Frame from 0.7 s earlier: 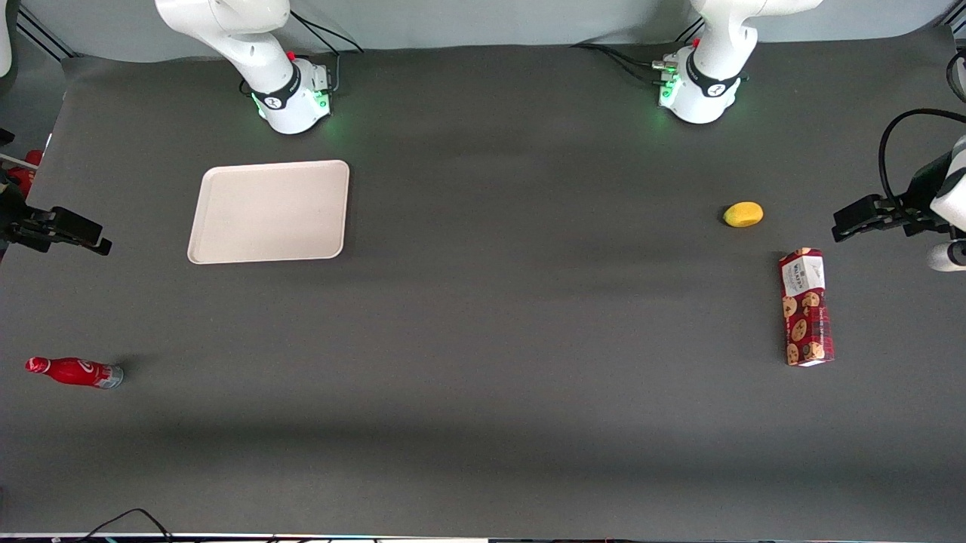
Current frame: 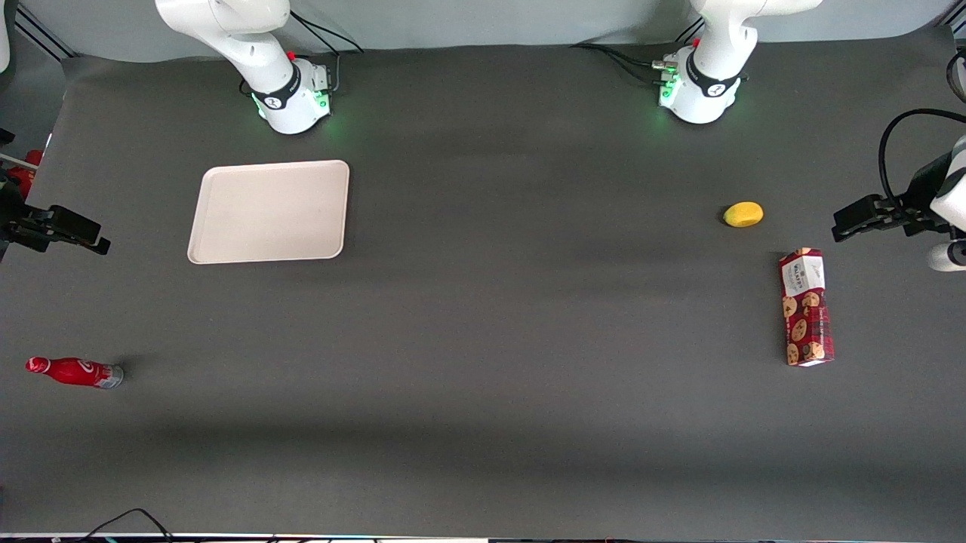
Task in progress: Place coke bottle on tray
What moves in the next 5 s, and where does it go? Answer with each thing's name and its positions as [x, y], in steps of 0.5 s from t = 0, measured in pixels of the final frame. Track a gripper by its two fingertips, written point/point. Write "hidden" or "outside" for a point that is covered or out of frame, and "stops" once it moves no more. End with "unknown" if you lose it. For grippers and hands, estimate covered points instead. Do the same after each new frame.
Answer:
gripper: [50, 246]/[105, 249] [6, 238]/[59, 246] outside/[5, 289] outside/[17, 341] outside/[40, 355] [17, 360]/[57, 368] [26, 366]/[66, 373] [27, 367]/[67, 373] [35, 364]/[75, 370] [38, 364]/[74, 368] [51, 366]/[66, 368]

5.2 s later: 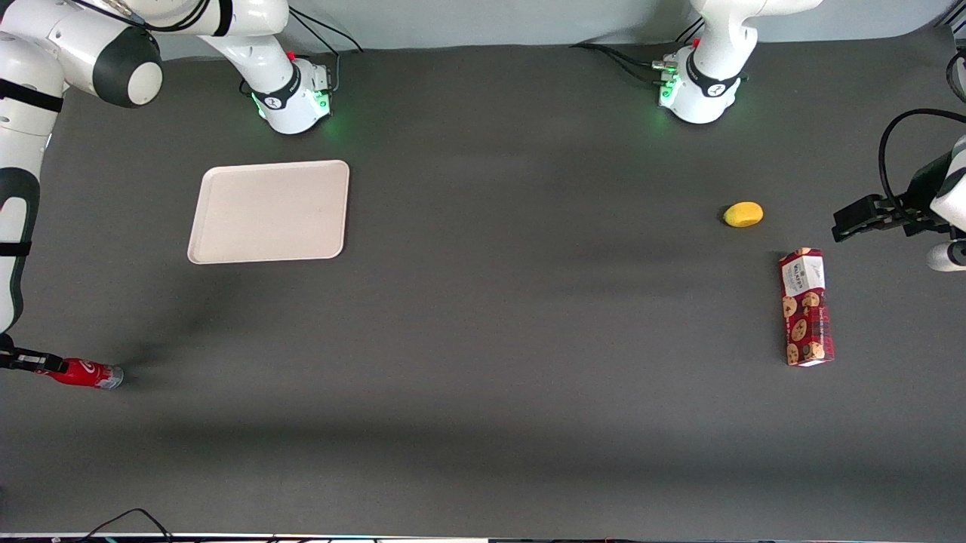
red coke bottle: [79, 371] [29, 324] [10, 277] [69, 257] [149, 235] [184, 232] [185, 229] [186, 226] stops
gripper: [51, 366]/[66, 368] outside/[10, 337] outside [33, 243]/[49, 246] [126, 222]/[139, 225] [162, 221]/[175, 224] [164, 217]/[178, 219] [160, 217]/[180, 220] [94, 208]/[138, 216] [46, 224]/[101, 227] [52, 240]/[108, 238]

